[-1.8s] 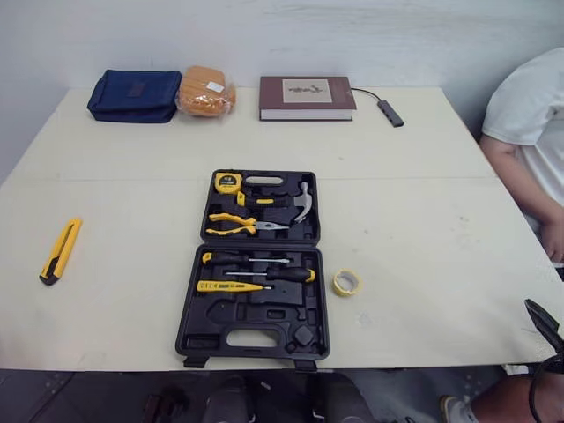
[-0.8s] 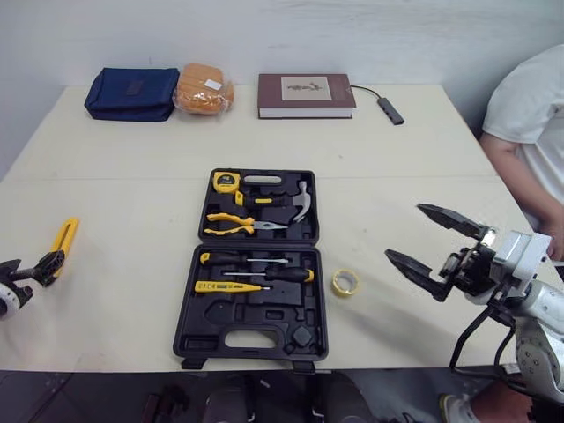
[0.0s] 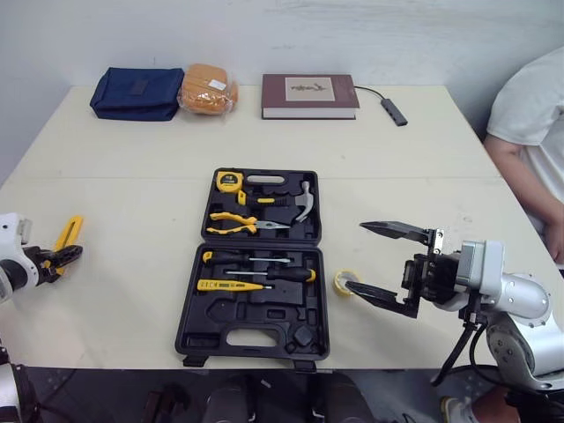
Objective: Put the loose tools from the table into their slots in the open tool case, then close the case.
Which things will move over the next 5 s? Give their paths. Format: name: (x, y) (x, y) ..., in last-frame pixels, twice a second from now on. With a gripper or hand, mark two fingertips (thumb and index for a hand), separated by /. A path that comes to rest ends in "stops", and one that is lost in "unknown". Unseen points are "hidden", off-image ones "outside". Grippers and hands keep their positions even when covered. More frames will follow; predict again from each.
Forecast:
yellow utility knife: (65, 249) (64, 249) (167, 255) (240, 278) (256, 309) (253, 312) stops
left gripper: (58, 253)/(82, 248) (67, 253)/(75, 253) (165, 251)/(169, 268) (234, 269)/(236, 294) (248, 298)/(249, 322) (250, 298)/(249, 323) (259, 289)/(253, 321) (267, 279)/(258, 319) (265, 292)/(260, 309) (264, 301)/(262, 307) (264, 305)/(261, 311)
right gripper: (360, 225)/(345, 284) (360, 223)/(345, 279) (374, 235)/(360, 291) (383, 247)/(371, 303) (386, 254)/(372, 310) stops

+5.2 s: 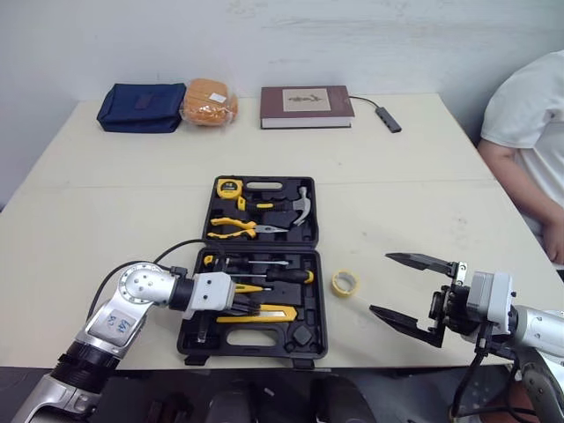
yellow tape roll: (345, 283) (345, 283) (345, 283) (345, 283) (345, 283) (345, 283) (345, 283) (348, 286) (347, 292) (325, 312) (302, 331)
left gripper: (262, 307)/(260, 313) (200, 255)/(212, 290) (89, 250)/(126, 268) (66, 262)/(106, 274) (183, 224)/(204, 264) (248, 255)/(254, 308) (261, 267)/(264, 322) (264, 270)/(266, 326) (262, 272)/(264, 329) (252, 279)/(252, 337) (243, 286)/(241, 345)
right gripper: (385, 255)/(369, 308) (469, 266)/(442, 308) (553, 290)/(517, 315) (541, 288)/(519, 311) (436, 247)/(416, 286) (358, 275)/(361, 321) (343, 279)/(346, 323) (345, 284)/(347, 312) (346, 292)/(347, 304) (324, 311)/(325, 324) (301, 330)/(304, 343)

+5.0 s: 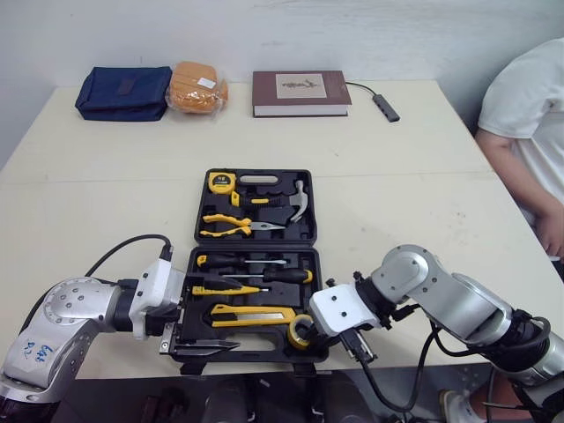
yellow utility knife: (251, 315) (252, 316) (253, 316) (253, 316) (253, 316) (253, 316) (253, 316) (253, 316) (256, 315) (270, 311) (284, 306)
yellow tape roll: (302, 331) (305, 332) (307, 332) (307, 337) (305, 338) (305, 338) (305, 338) (305, 338) (308, 338) (323, 333) (337, 329)
black plastic tool case: (256, 267) (256, 268) (256, 269) (256, 269) (256, 269) (256, 269) (256, 269) (256, 269) (258, 268) (273, 265) (287, 262)
left gripper: (243, 286)/(241, 345) (244, 283)/(243, 342) (244, 282)/(243, 341) (241, 281)/(240, 340) (239, 281)/(240, 338) (238, 274)/(238, 326) (226, 265)/(226, 304) (207, 257)/(209, 276) (194, 249)/(198, 253) (210, 244)/(214, 248) (227, 238)/(230, 242)
right gripper: (301, 330)/(304, 343) (300, 330)/(313, 358) (298, 328)/(316, 368) (290, 336)/(294, 346) (289, 341)/(292, 347) (295, 330)/(297, 336) (302, 306)/(304, 312) (310, 275)/(310, 281) (318, 249)/(318, 255) (331, 245)/(331, 251) (344, 241)/(344, 248)

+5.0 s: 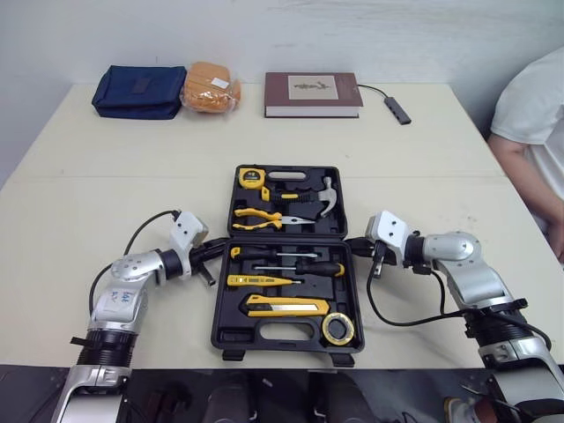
yellow utility knife: (284, 306) (278, 307) (278, 307) (277, 305) (276, 304) (275, 300) (280, 281) (282, 268) (287, 275) hidden hidden
yellow tape roll: (337, 329) (332, 328) (332, 328) (331, 327) (330, 325) (329, 322) (335, 298) (333, 287) (339, 291) hidden hidden
black plastic tool case: (287, 262) (280, 261) (280, 261) (279, 260) (279, 258) (279, 256) (284, 233) (289, 207) (297, 248) (307, 265) (307, 265)
left gripper: (227, 238)/(230, 242) (187, 226)/(203, 239) (223, 206)/(226, 211) (227, 208)/(227, 214) (231, 211)/(229, 217) (234, 211)/(232, 218) (241, 197)/(238, 204) (226, 178)/(233, 185) (201, 209)/(216, 221) (137, 222)/(170, 247) (156, 209)/(183, 229)
right gripper: (344, 241)/(344, 248) (383, 228)/(375, 241) (350, 206)/(348, 211) (341, 208)/(341, 214) (333, 210)/(333, 217) (329, 200)/(330, 208) (330, 194)/(330, 201) (350, 185)/(346, 191) (369, 211)/(358, 222) (419, 246)/(401, 274) (425, 282)/(415, 297)
human hand: (562, 252)/(562, 261) (561, 249)/(555, 256) outside outside (561, 244)/(556, 251) (561, 246)/(554, 253) (561, 244)/(557, 251) (560, 242)/(555, 249) (560, 246)/(554, 253) stops

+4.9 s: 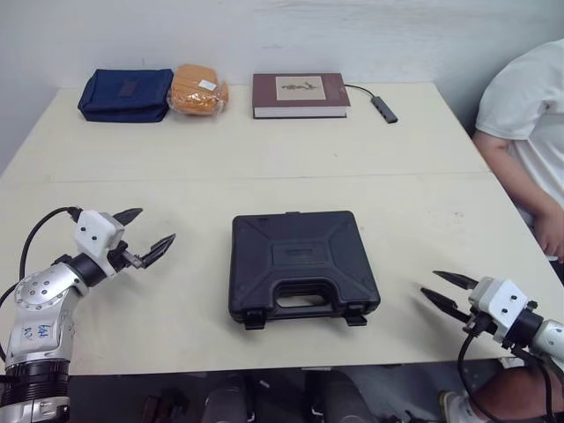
left gripper: (143, 209)/(175, 234) (210, 207)/(212, 211) (249, 208)/(253, 211) (238, 213)/(241, 217) (226, 218)/(229, 222) (256, 203)/(258, 208) (338, 209)/(339, 213) (357, 222)/(358, 226) (363, 225)/(364, 229) stops
right gripper: (433, 271)/(420, 289) (395, 323)/(394, 328) (352, 322)/(352, 327) (357, 298)/(357, 303) (363, 274)/(361, 279) (382, 261)/(380, 266) (394, 257)/(391, 262) (398, 250)/(395, 254) (390, 241)/(387, 245) (384, 239)/(381, 244) (381, 240)/(378, 244)
human hand: (560, 248)/(553, 256) (562, 255)/(558, 262) (561, 256)/(554, 263) (562, 257)/(556, 264) (562, 258)/(557, 266) (562, 260)/(561, 268) (562, 257)/(559, 265) (562, 261)/(561, 269) (562, 263)/(562, 272) (562, 263)/(560, 271) (562, 263)/(558, 270)

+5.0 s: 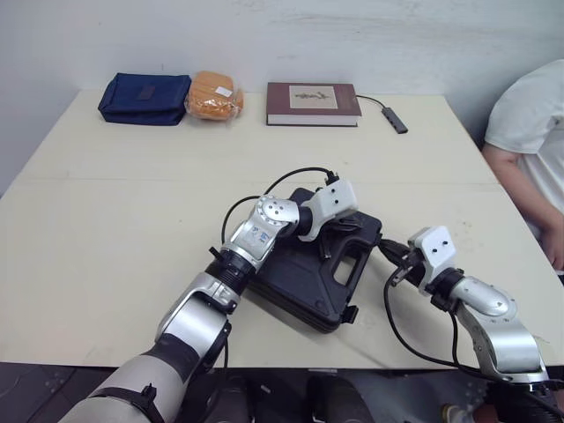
black plastic tool case: (310, 259) (303, 260) (298, 261) (295, 262) (303, 261) (307, 260) (307, 260) (306, 260) stops
left gripper: (361, 224)/(362, 227) (358, 224)/(358, 227) (355, 225)/(356, 228) (354, 226)/(355, 230) (341, 225)/(341, 231) (332, 245)/(332, 251) (328, 279)/(328, 283) (327, 300)/(327, 304) stops
right gripper: (381, 240)/(378, 244) (373, 237)/(370, 241) (365, 234)/(363, 239) (358, 231)/(356, 237) (386, 245)/(384, 250) (389, 271)/(387, 276) (370, 304)/(368, 309) (353, 318)/(352, 323) (341, 312)/(340, 317) (339, 312)/(339, 317) (345, 313)/(344, 318)
human hand: (562, 263)/(558, 270) (562, 259)/(557, 267) (561, 255)/(554, 266) (560, 250)/(551, 265) (562, 251)/(558, 262) (562, 253)/(561, 262) (562, 255)/(561, 264) (562, 258)/(561, 267) stops

